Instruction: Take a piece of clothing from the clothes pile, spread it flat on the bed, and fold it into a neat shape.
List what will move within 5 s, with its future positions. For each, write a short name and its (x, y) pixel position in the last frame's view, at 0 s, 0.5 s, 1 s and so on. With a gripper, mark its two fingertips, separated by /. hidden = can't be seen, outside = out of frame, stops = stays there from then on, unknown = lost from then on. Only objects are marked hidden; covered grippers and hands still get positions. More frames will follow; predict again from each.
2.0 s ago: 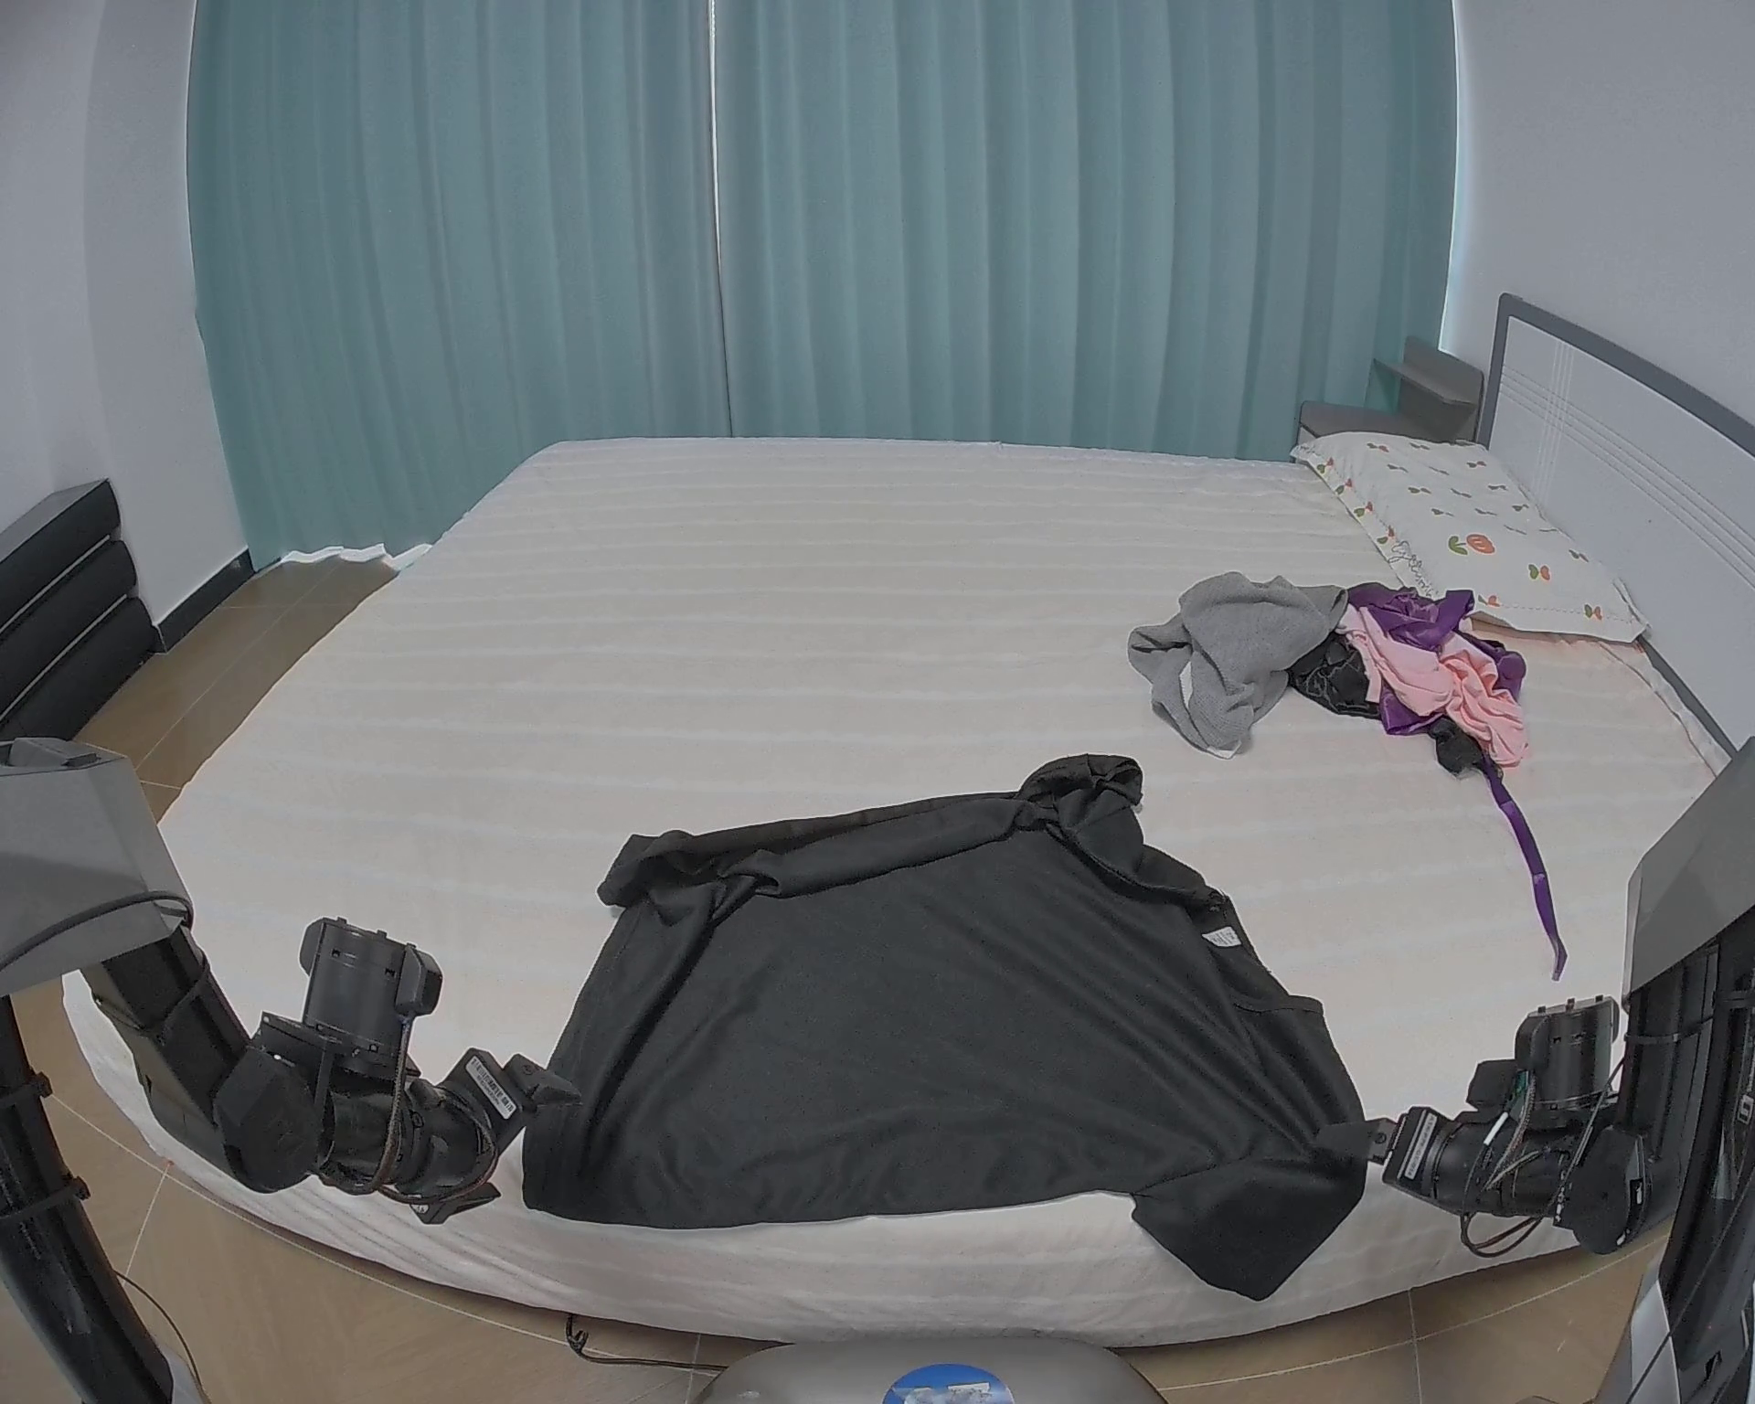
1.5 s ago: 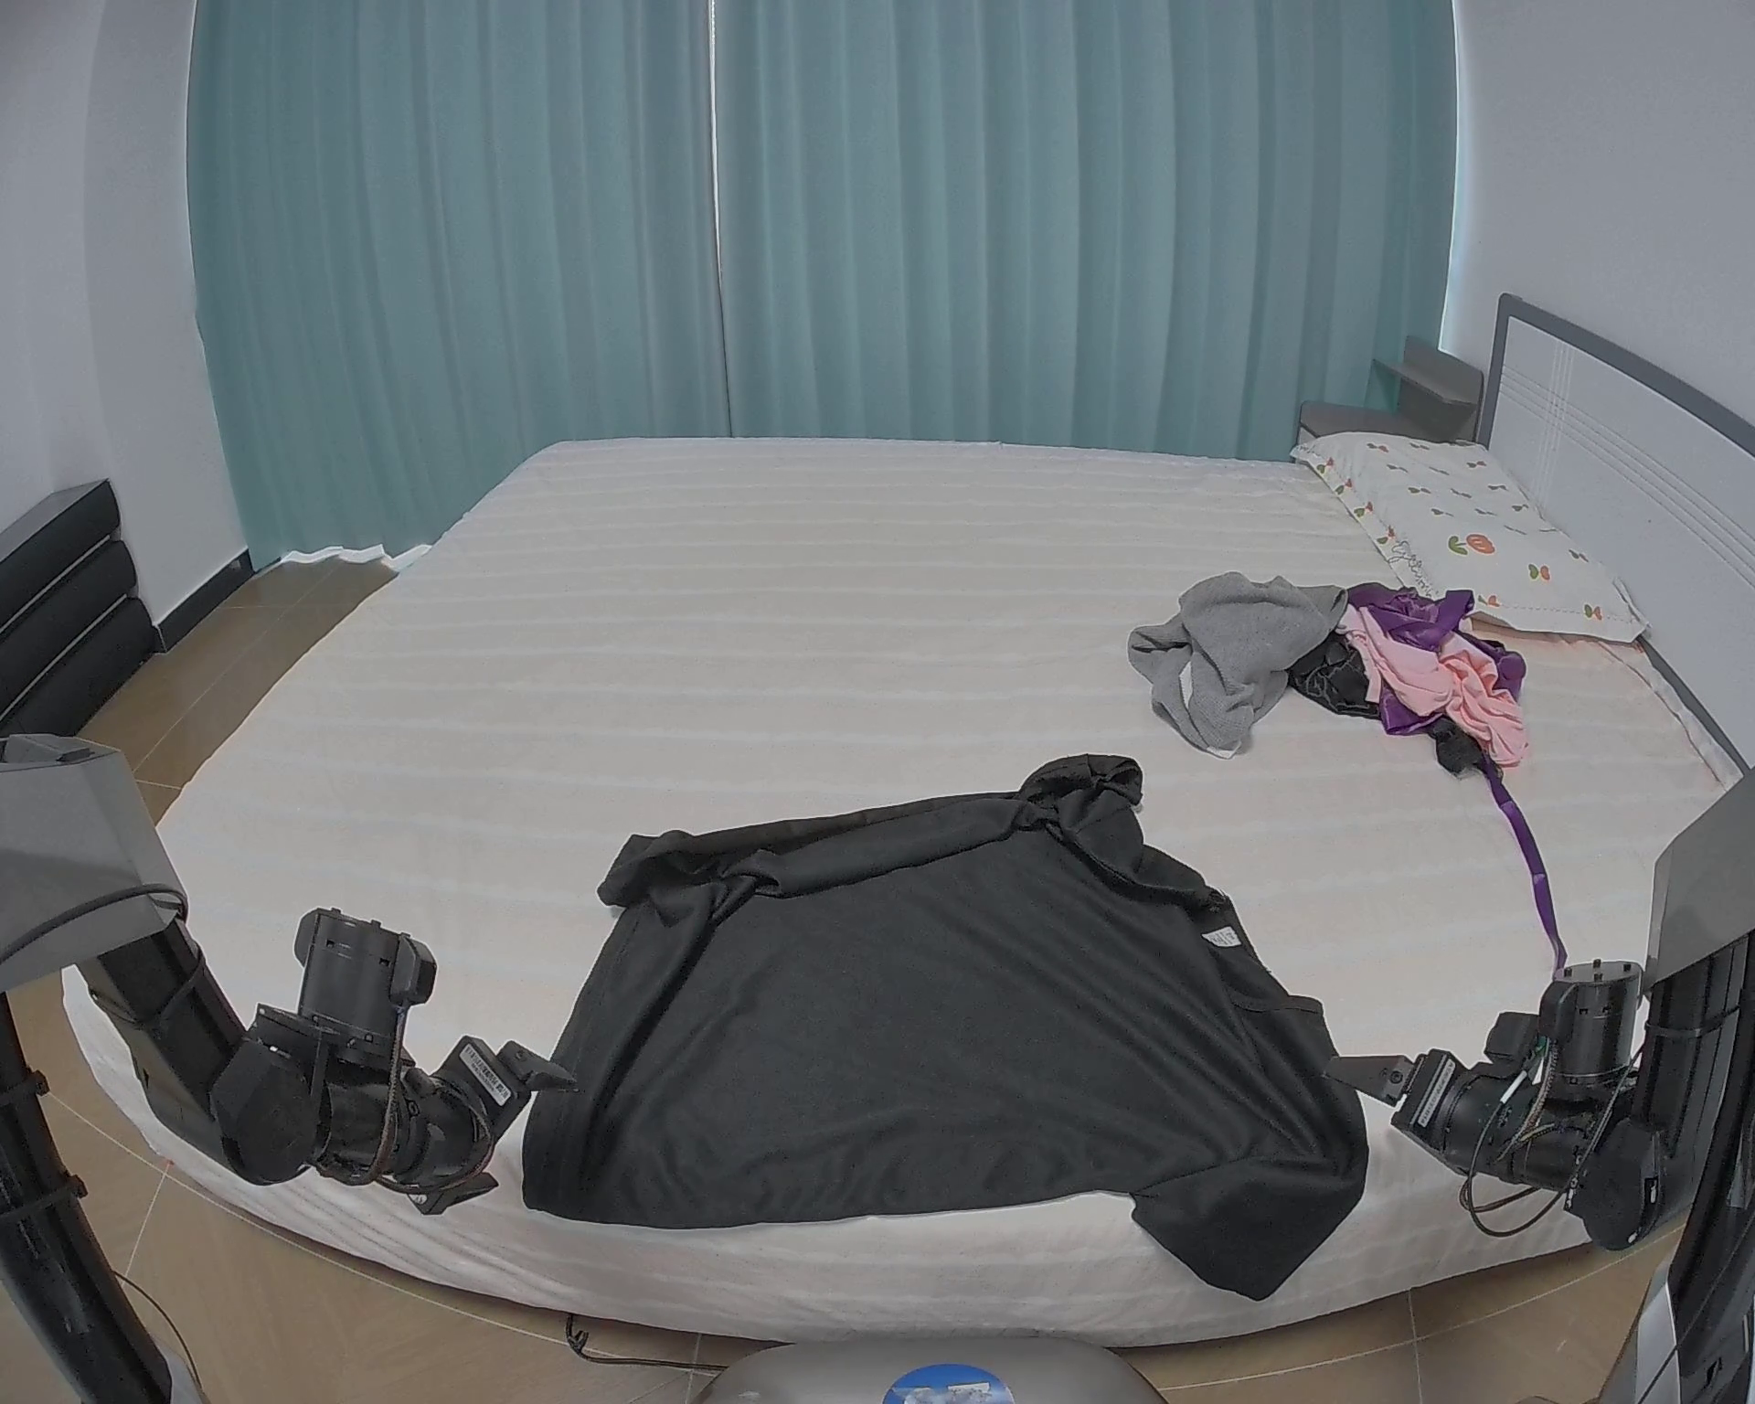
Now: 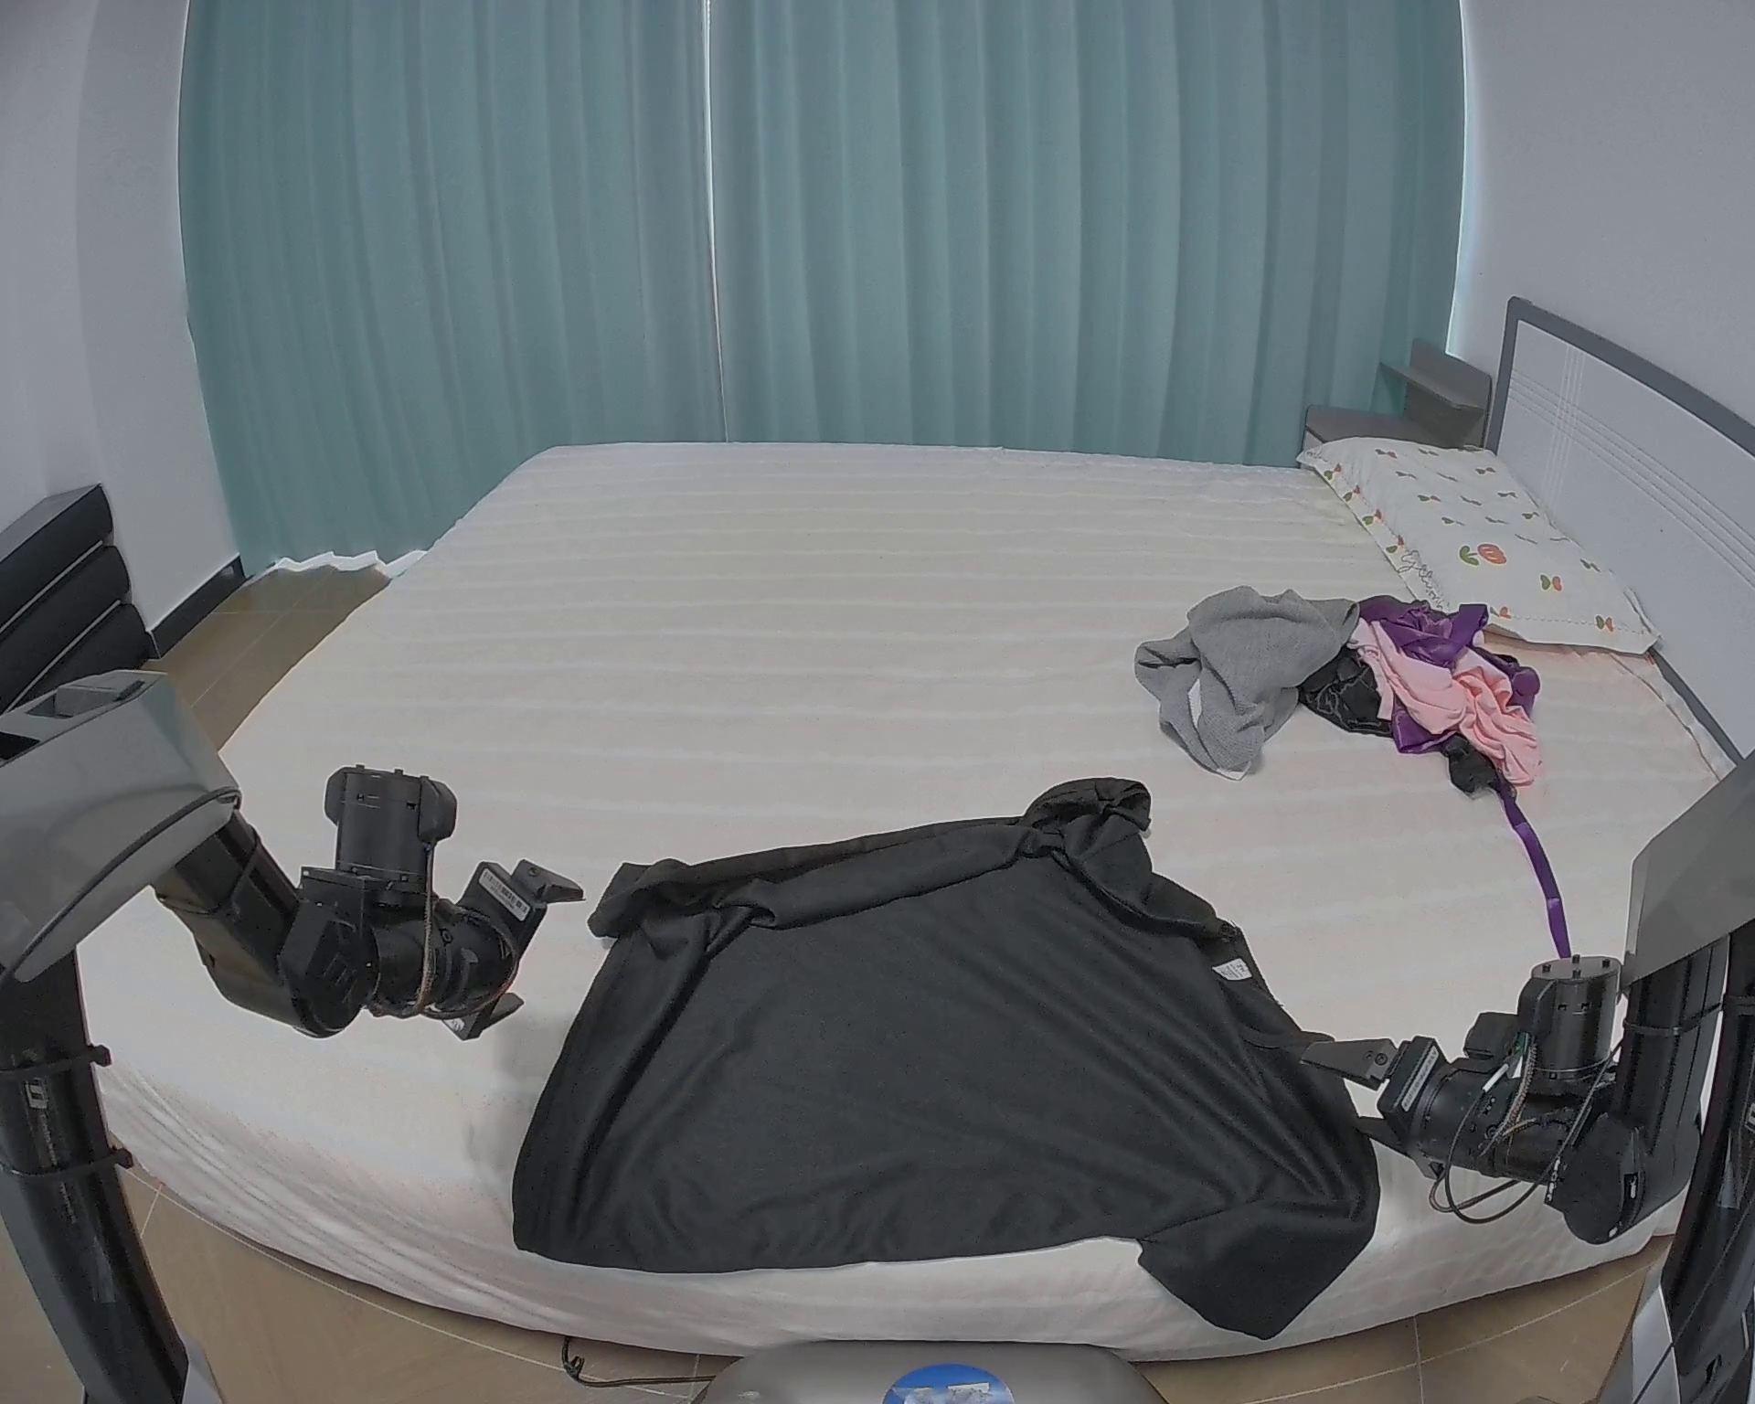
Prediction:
black T-shirt: (949, 1056) (949, 1055) (949, 1054) (949, 1053) (921, 1028) stops
robot's left gripper: (519, 1001)/(578, 898) (562, 985)/(640, 911) (591, 953)/(659, 898) (602, 847)/(607, 843) (578, 736)/(582, 732) (563, 733)/(578, 721) (522, 841)/(600, 778) (507, 972)/(574, 883) (519, 1011)/(569, 901) (531, 1005)/(573, 897) (536, 1025)/(580, 920)
robot's right gripper: (1310, 1058)/(1362, 1125) (1292, 1067)/(1343, 1132) (1294, 1071)/(1346, 1136) (1290, 1080)/(1343, 1145) (1280, 1090)/(1334, 1154) (1262, 1108)/(1320, 1167) (1263, 1099)/(1318, 1159) (1232, 1016)/(1293, 1074) (1126, 899)/(1204, 963) (1117, 887)/(1197, 955) (1183, 872)/(1202, 898)

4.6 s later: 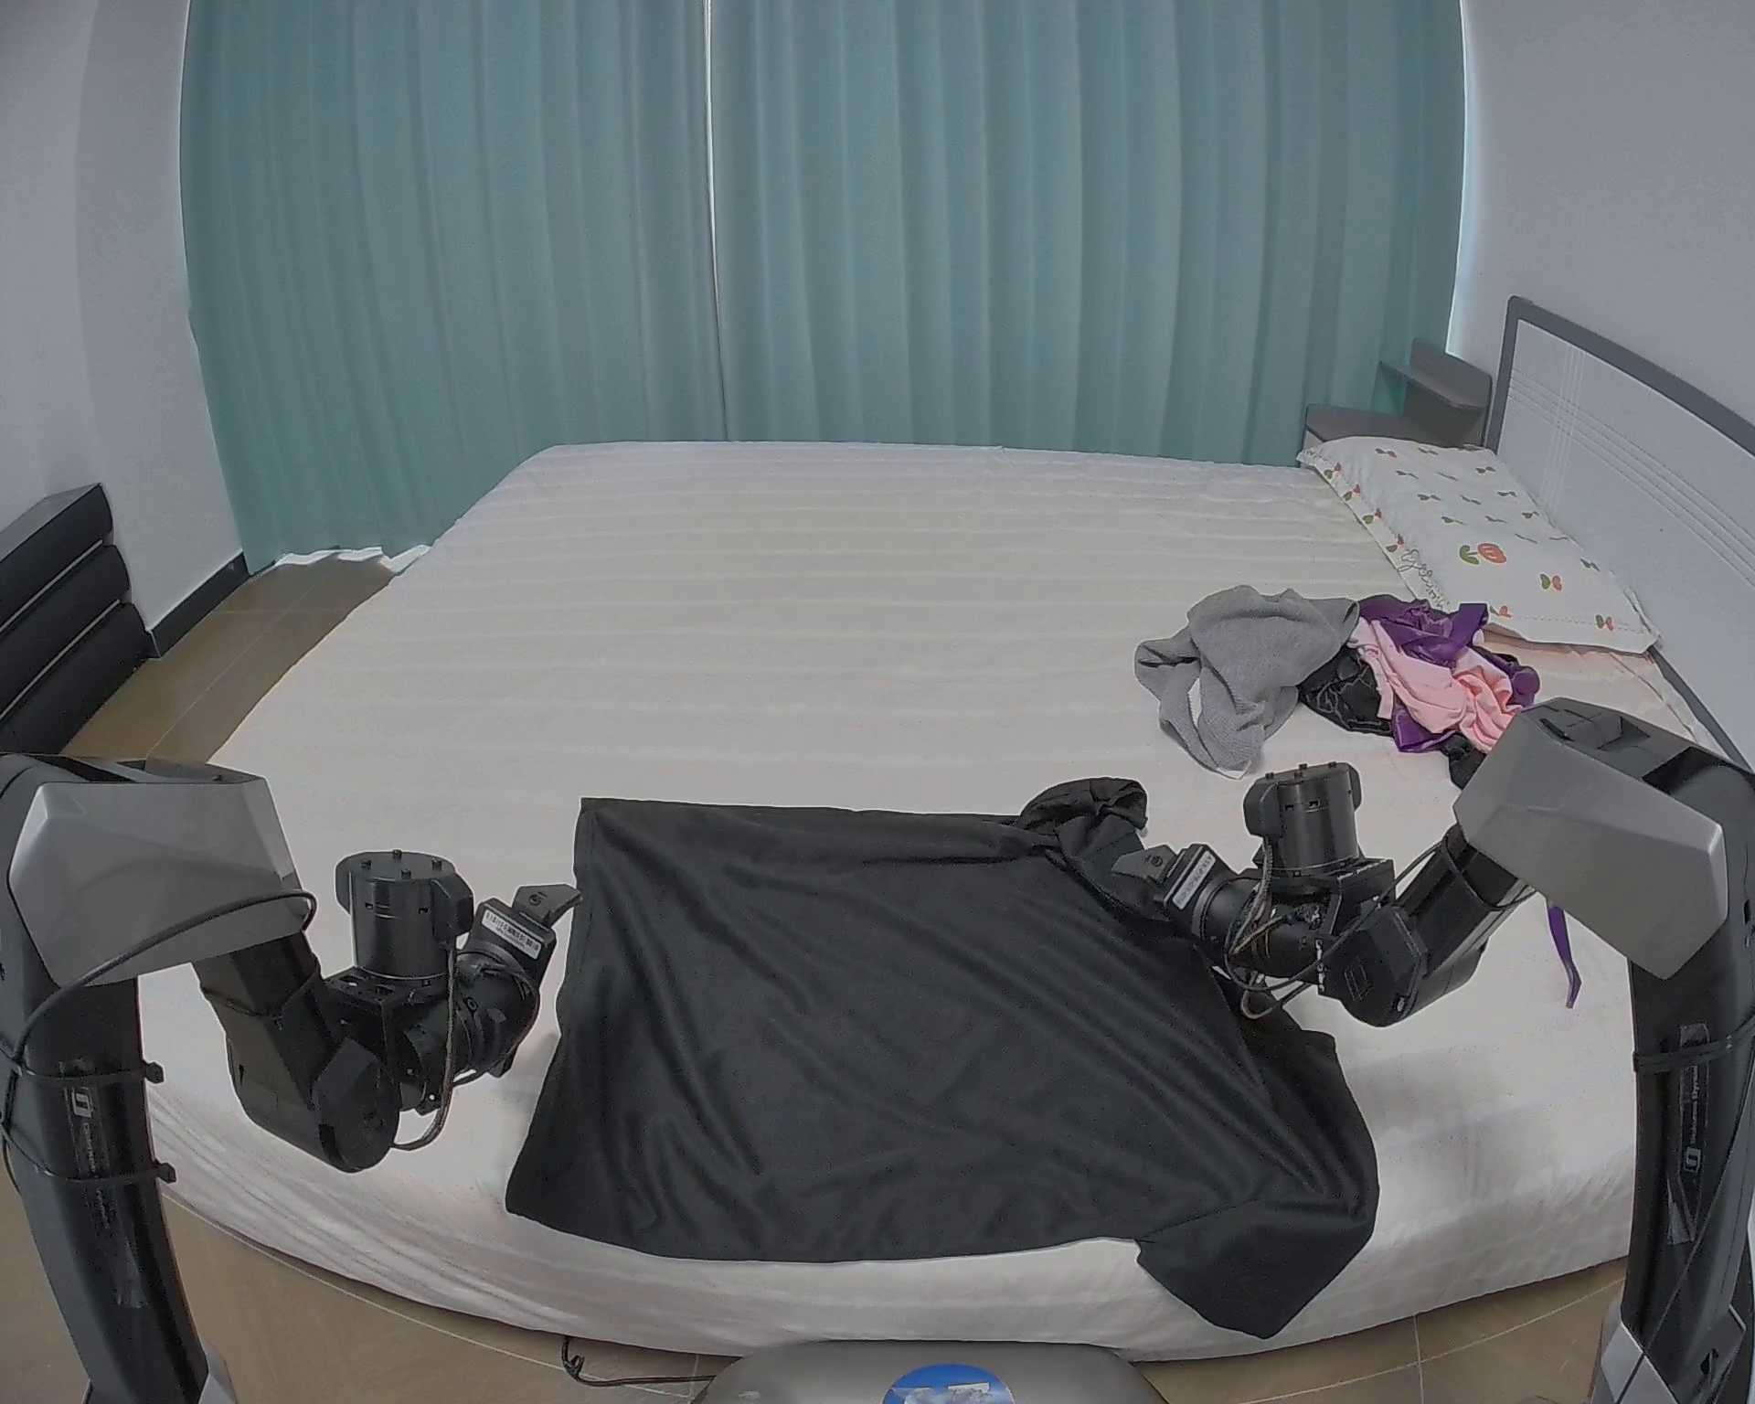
robot's left gripper: (532, 1007)/(574, 899) (537, 1026)/(581, 922) (537, 1026)/(582, 922) (537, 1026)/(584, 925) (536, 1025)/(582, 923) (536, 1034)/(583, 932) (536, 1039)/(584, 938) (537, 1041)/(585, 939) (537, 1039)/(586, 938) (538, 1035)/(586, 933) (526, 1026)/(573, 923)
robot's right gripper: (1128, 873)/(1204, 946) (1191, 884)/(1196, 891) (1263, 859)/(1266, 864) (1306, 861)/(1308, 866) (1283, 815)/(1329, 896) (1192, 814)/(1252, 900) (1101, 834)/(1177, 902) (1094, 763)/(1163, 830) (1216, 722)/(1284, 774) (1234, 718)/(1297, 778) (1262, 753)/(1317, 827)

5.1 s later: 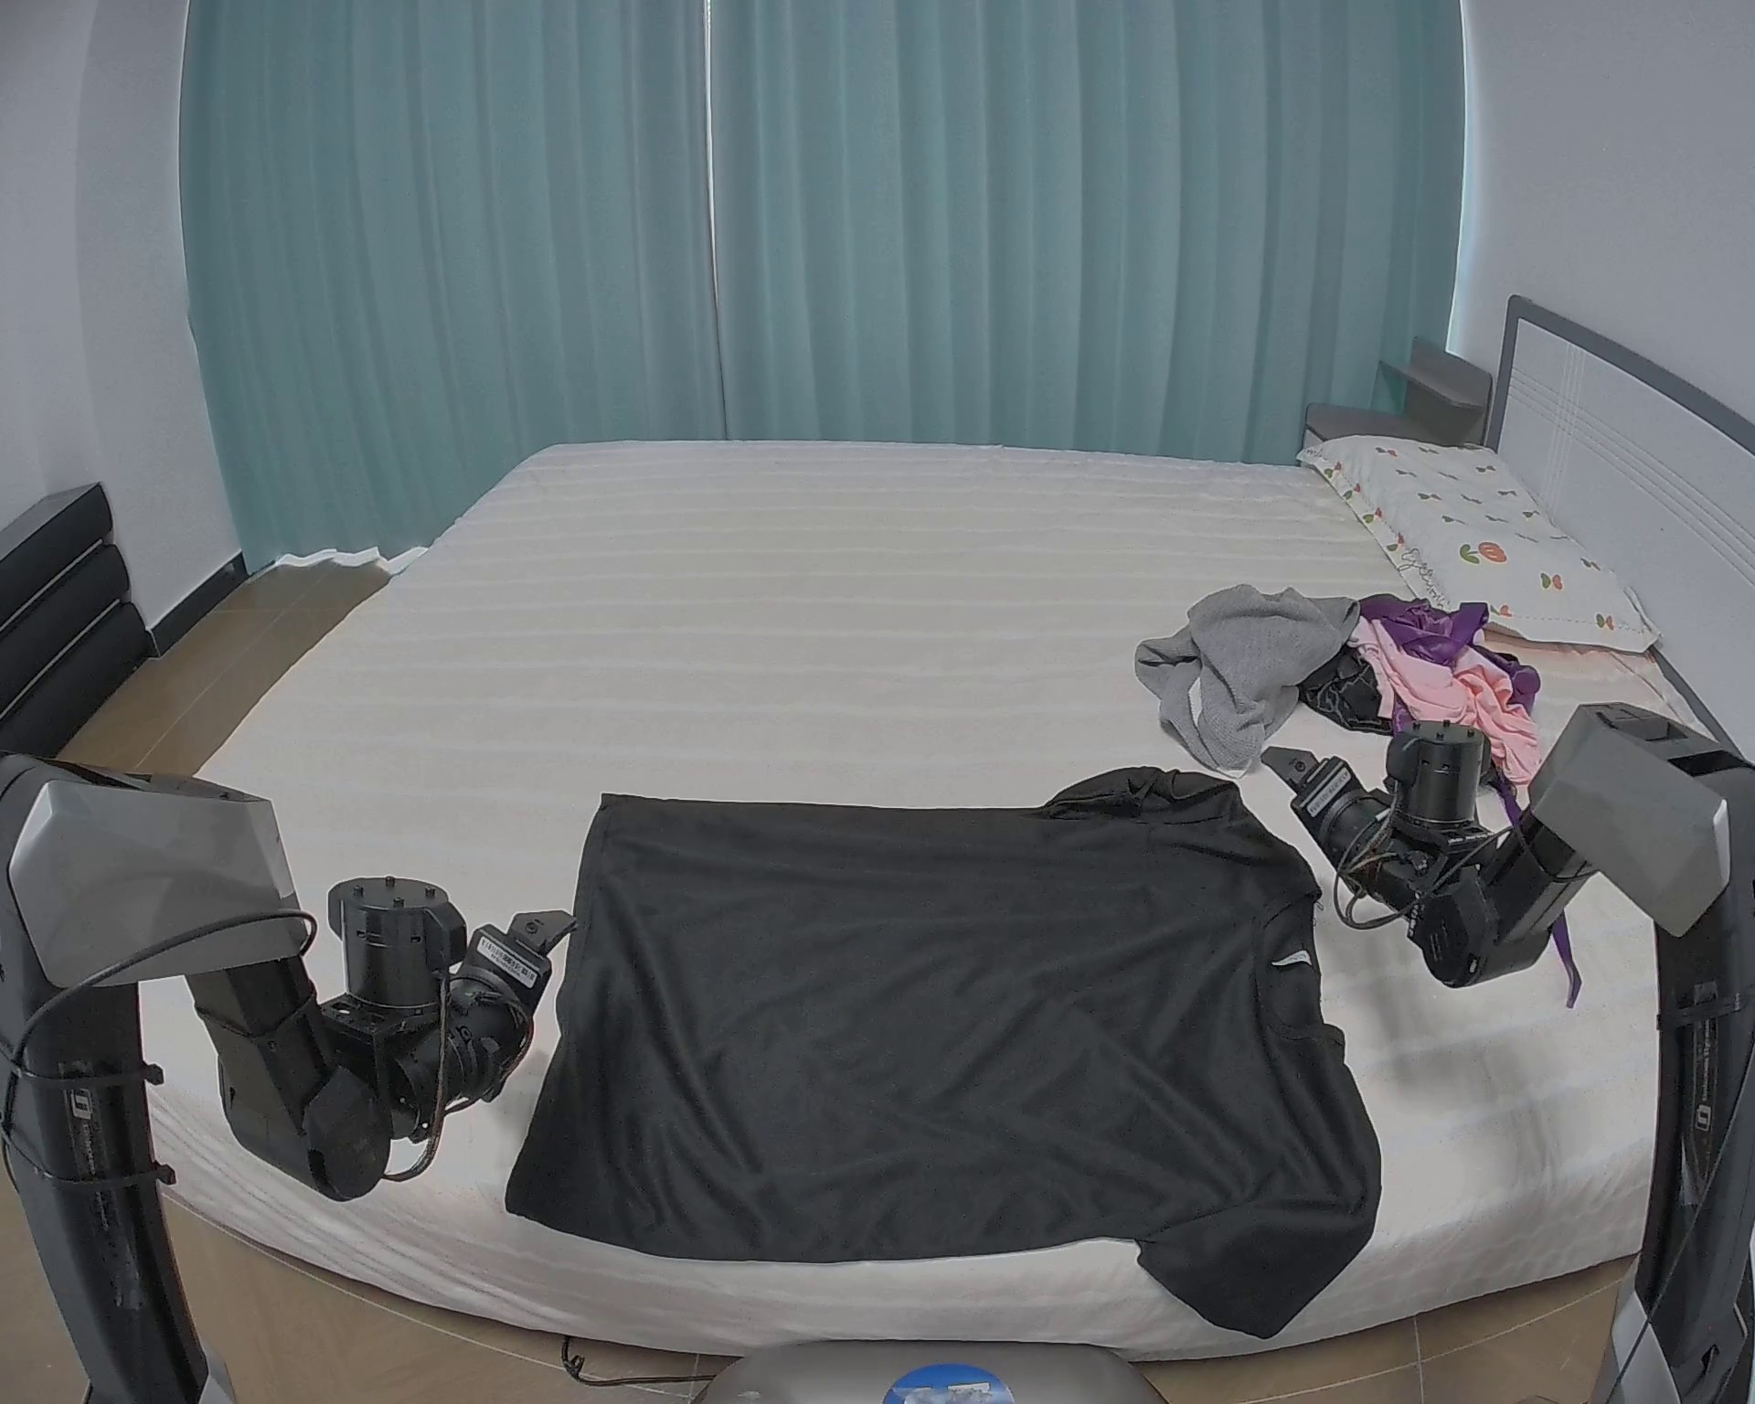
black T-shirt: (952, 1026) (952, 1026) (952, 1026) (949, 984) (933, 974) (913, 980) (913, 982) (913, 982) (910, 983) stops
robot's left gripper: (522, 1029)/(569, 924) (499, 1087)/(549, 981) (506, 1150)/(561, 1048) (524, 1164)/(584, 1064) (522, 1163)/(585, 1066) (475, 1168)/(540, 1077) (465, 1174)/(539, 1093) (491, 1142)/(530, 1103) (478, 1140)/(483, 1135) (474, 1148)/(479, 1143) (454, 1170)/(460, 1165)
robot's right gripper: (1270, 762)/(1324, 837) (1313, 866)/(1366, 946) (1310, 960)/(1340, 1054) (1308, 987)/(1336, 1081) (1303, 994)/(1332, 1086) (1298, 1009)/(1332, 1098) (1292, 1017)/(1328, 1104) (1291, 1020)/(1328, 1105) (1296, 1067)/(1355, 1125) (1276, 1106)/(1325, 1140) (1321, 1140)/(1325, 1142)

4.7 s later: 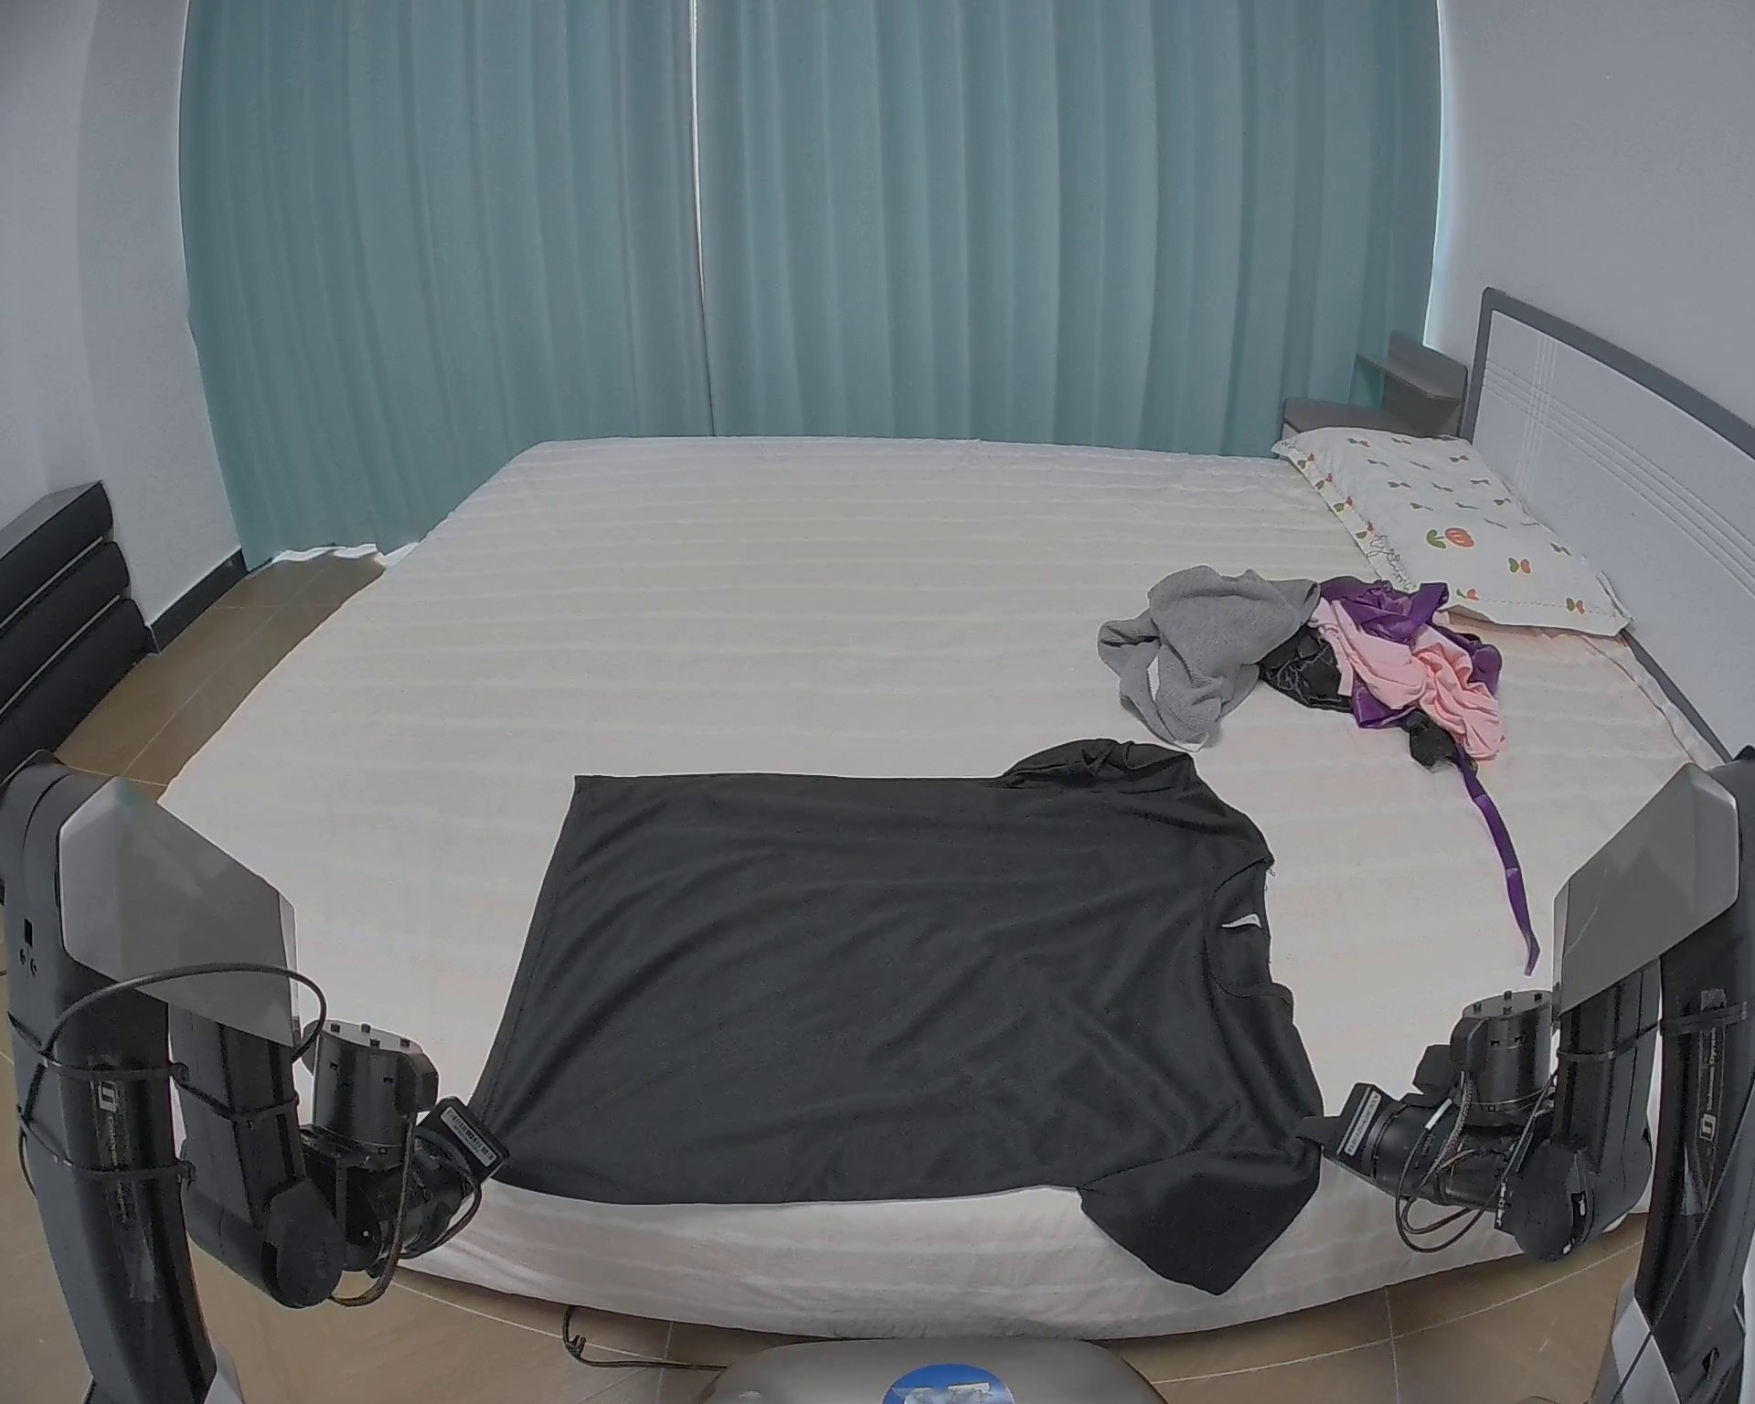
black T-shirt: (908, 987) (907, 1000) (905, 1012) (906, 1018) (907, 1019) (907, 1019) (926, 1021) (957, 1028) (957, 1031) (959, 1051) (961, 1071)
robot's left gripper: (471, 1155)/(476, 1150) (442, 1169)/(447, 1164) (419, 1180)/(424, 1176) (437, 1190)/(452, 1178) (400, 1193)/(481, 1125) (395, 1171)/(476, 1102) (382, 1159)/(458, 1087) (397, 1153)/(473, 1078) (402, 1149)/(477, 1071) (407, 1135)/(477, 1052) (416, 1130)/(486, 1047)
robot's right gripper: (1303, 1129)/(1310, 1133) (1335, 1134)/(1338, 1136) (1346, 1181)/(1350, 1182) (1329, 1165)/(1336, 1167) (1295, 1116)/(1367, 1150) (1288, 1086)/(1357, 1124) stops

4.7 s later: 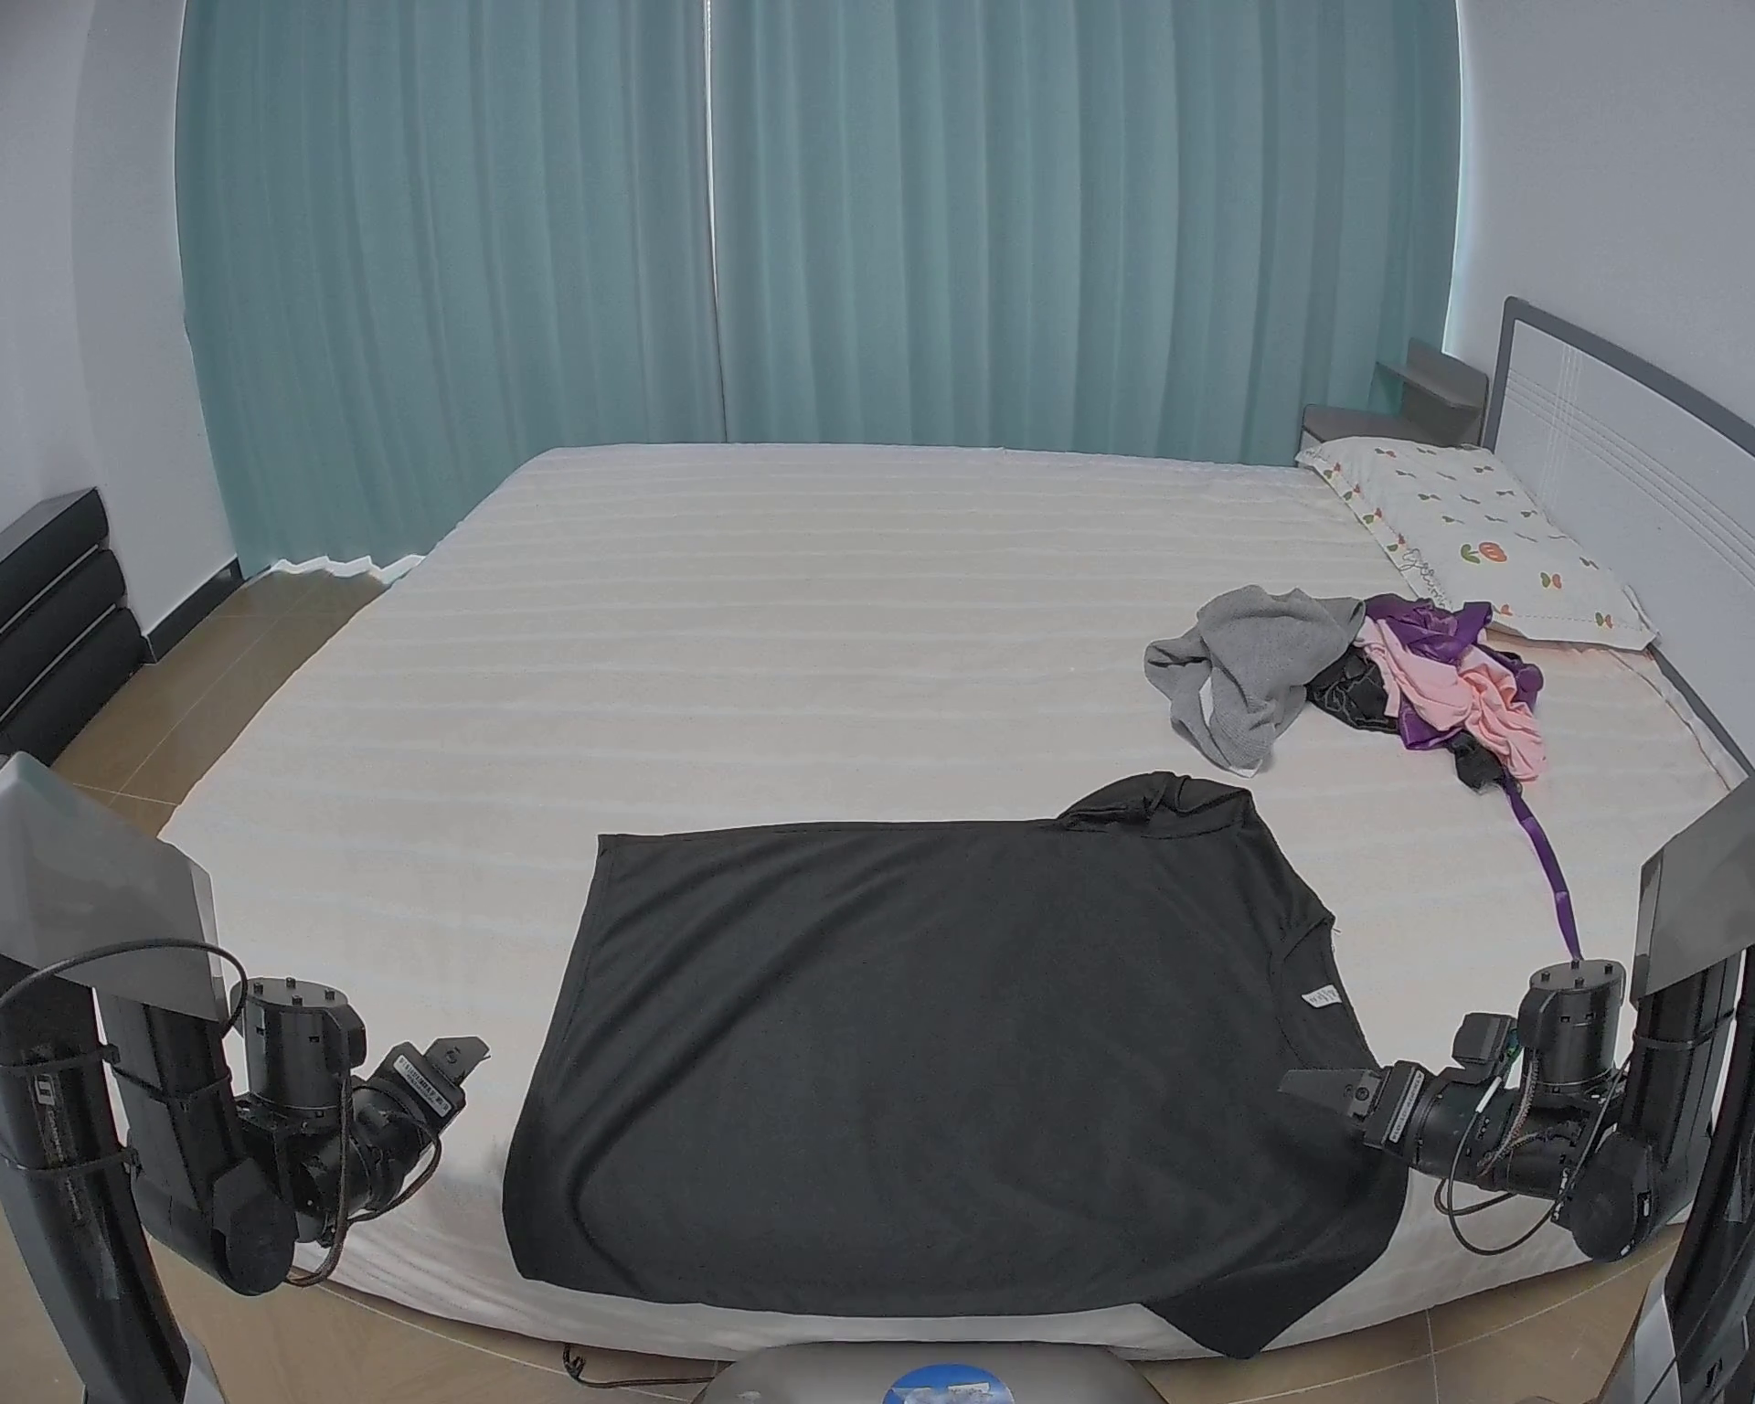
robot's left gripper: (409, 1134)/(480, 1052) (428, 1095)/(496, 1010) (491, 977)/(561, 891) (560, 854)/(626, 774) (578, 888)/(644, 815) (576, 888)/(641, 818) (608, 862)/(612, 858) (594, 820)/(598, 816) stops
robot's right gripper: (1288, 1084)/(1357, 1123) (1292, 1063)/(1353, 1116) (1291, 1049)/(1346, 1111) (1280, 1059)/(1334, 1123) (1264, 1069)/(1321, 1130) (1263, 1063)/(1320, 1124) (1239, 971)/(1296, 1030) (1220, 820)/(1284, 882) (1245, 799)/(1318, 841) (1237, 817)/(1288, 849) (1264, 809)/(1267, 812)

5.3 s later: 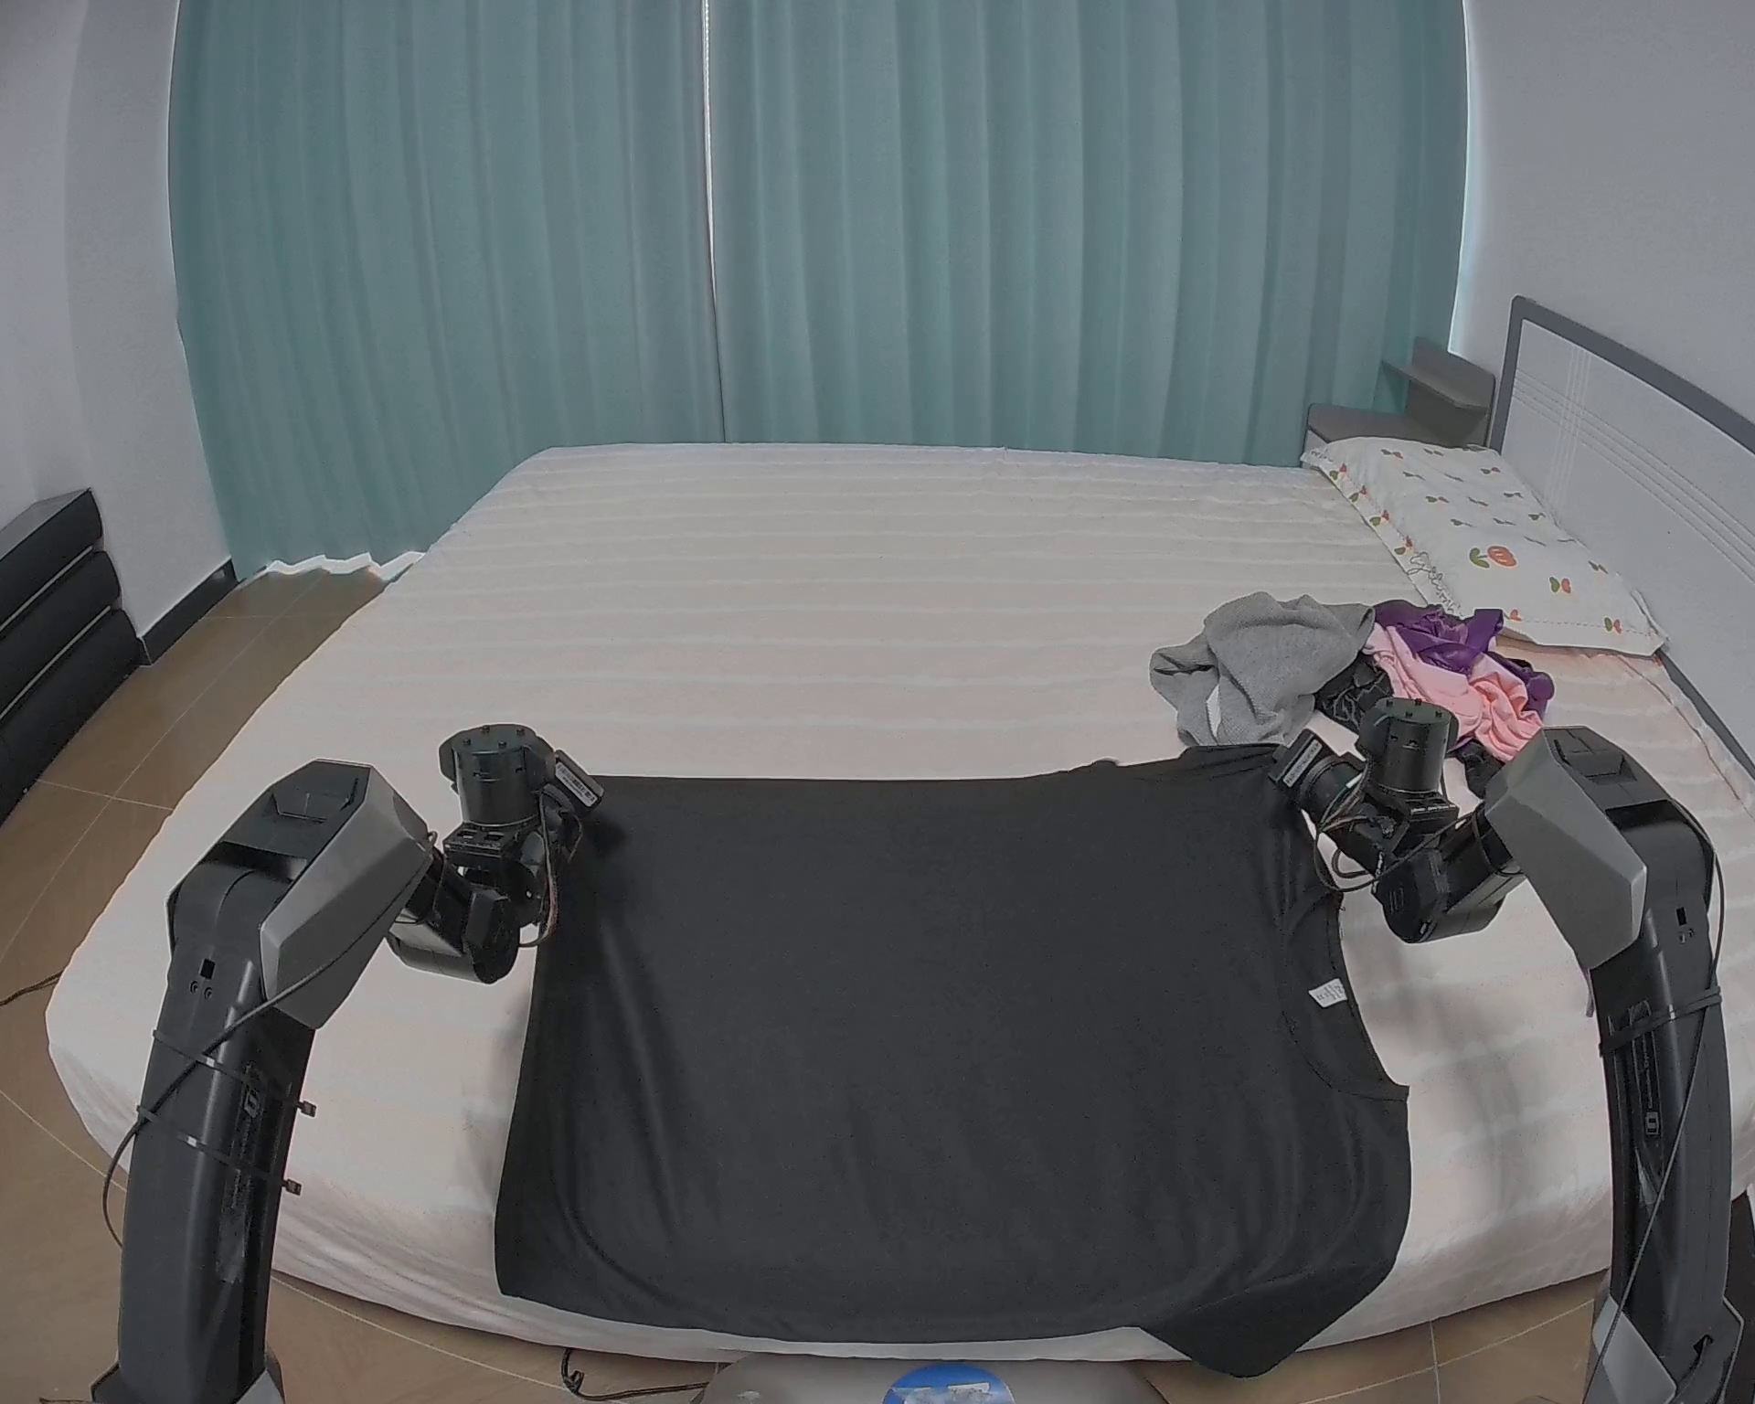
black T-shirt: (960, 1053) (956, 1041) (952, 1030) (949, 1027) (949, 1036) (949, 1037) (949, 1037) (949, 1037) (943, 979) (943, 970) (943, 962)
robot's left gripper: (548, 784)/(552, 780) (535, 738)/(539, 734) (543, 746)/(547, 742) (560, 786)/(564, 783) (520, 828)/(593, 767) (481, 896)/(558, 831) (440, 1023)/(520, 945) (464, 1133)/(524, 1034) (466, 1135)/(527, 1036) (474, 1130)/(556, 1066) (499, 1130)/(589, 1085)
robot's right gripper: (1287, 760)/(1291, 763) (1302, 712)/(1306, 715) (1298, 696)/(1302, 699) (1257, 746)/(1263, 750) (1231, 741)/(1299, 791) (1261, 810)/(1327, 869) (1299, 949)/(1357, 1020) (1303, 1057)/(1351, 1137) (1300, 1071)/(1348, 1150) stops

